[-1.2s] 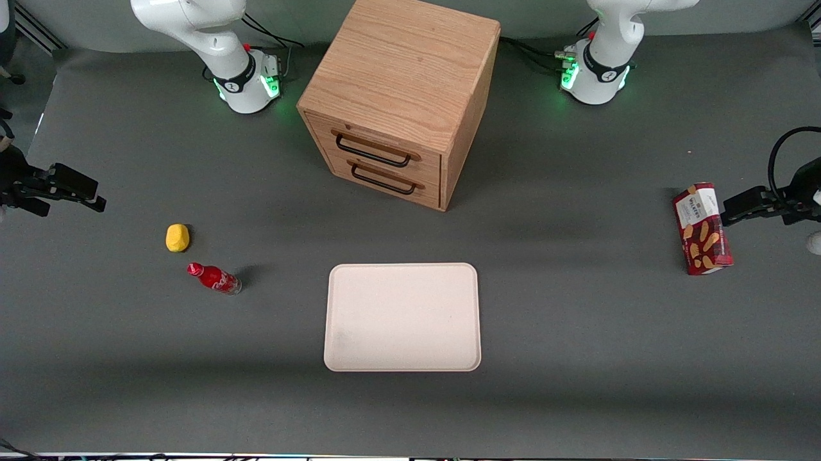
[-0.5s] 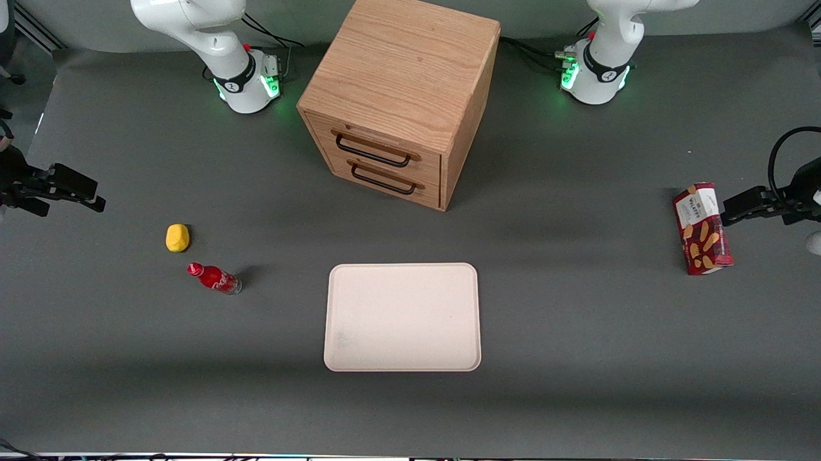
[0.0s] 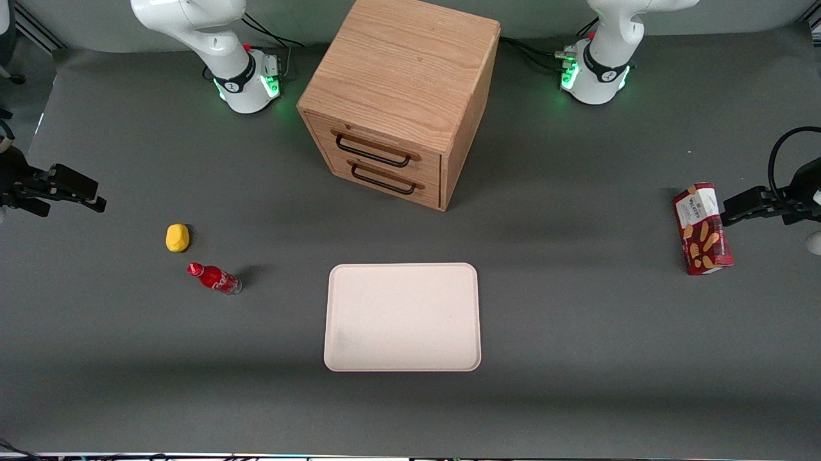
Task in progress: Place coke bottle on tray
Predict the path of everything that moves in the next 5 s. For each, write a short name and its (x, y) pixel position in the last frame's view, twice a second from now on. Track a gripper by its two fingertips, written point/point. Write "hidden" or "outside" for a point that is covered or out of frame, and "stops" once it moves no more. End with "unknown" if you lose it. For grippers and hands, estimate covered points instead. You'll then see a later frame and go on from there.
red coke bottle: (216, 278) (216, 278) (216, 278) (216, 278) (216, 278) (216, 278) (216, 278) (213, 277) (194, 268) (165, 248) (195, 246)
gripper: (51, 212)/(103, 208) (72, 227)/(121, 223) (106, 257)/(151, 254) (142, 272)/(182, 270) (167, 277)/(205, 274) (175, 274)/(212, 271) (179, 274)/(211, 271) (191, 273)/(204, 272) (164, 267)/(178, 266) (117, 233)/(133, 231) (155, 239)/(172, 237)

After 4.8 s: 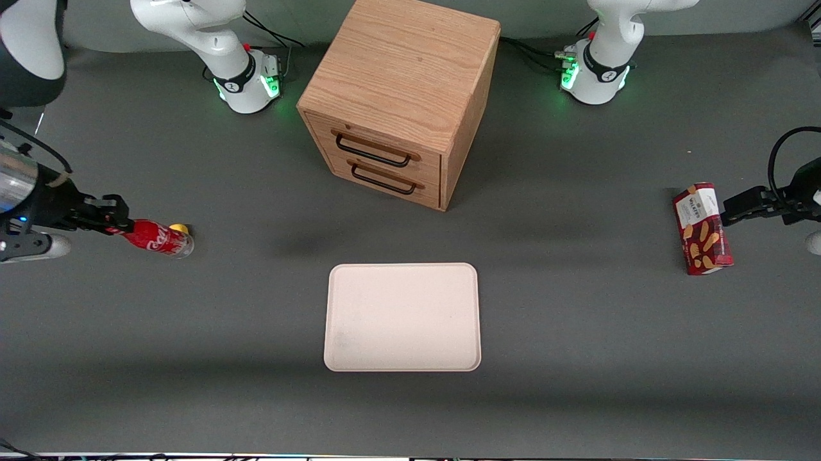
red coke bottle: (155, 237) (236, 255) (310, 273) (327, 294) (334, 312) (343, 315) stops
gripper: (114, 229)/(131, 228) (205, 248)/(222, 248) (288, 264)/(303, 266) (300, 286)/(315, 289) (312, 306)/(326, 309) (325, 310)/(338, 313) (321, 310)/(343, 315) (299, 298)/(341, 307) (234, 228)/(283, 239) (125, 200)/(180, 203) (62, 206)/(116, 203)

